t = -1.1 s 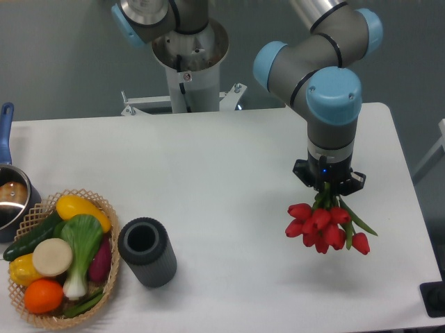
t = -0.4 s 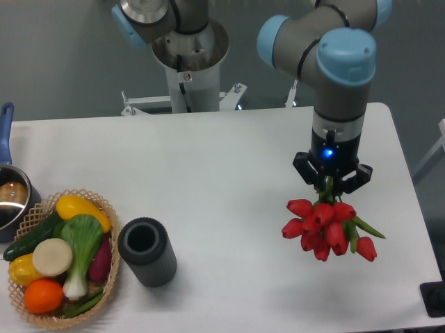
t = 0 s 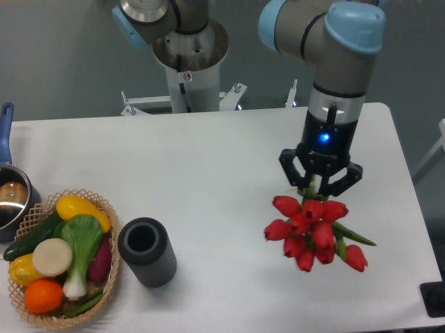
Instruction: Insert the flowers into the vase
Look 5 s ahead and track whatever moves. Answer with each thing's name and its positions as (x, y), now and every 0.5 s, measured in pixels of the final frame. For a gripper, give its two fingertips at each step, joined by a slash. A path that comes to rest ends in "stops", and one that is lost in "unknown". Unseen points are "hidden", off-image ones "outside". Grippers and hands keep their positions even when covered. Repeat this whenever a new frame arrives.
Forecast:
red tulip bouquet: (315, 230) (263, 229) (197, 218) (158, 229) (135, 240) (124, 249) (121, 241) (119, 233) (132, 228) (134, 214) (135, 225)
gripper: (311, 206)/(311, 206) (255, 217)/(255, 217) (193, 214)/(193, 214) (163, 225)/(161, 223) (135, 237)/(133, 235) (132, 250)/(129, 245) (128, 239)/(124, 234) (131, 239)/(121, 224) (149, 238)/(132, 215) (176, 228)/(146, 193) (197, 217)/(164, 185)

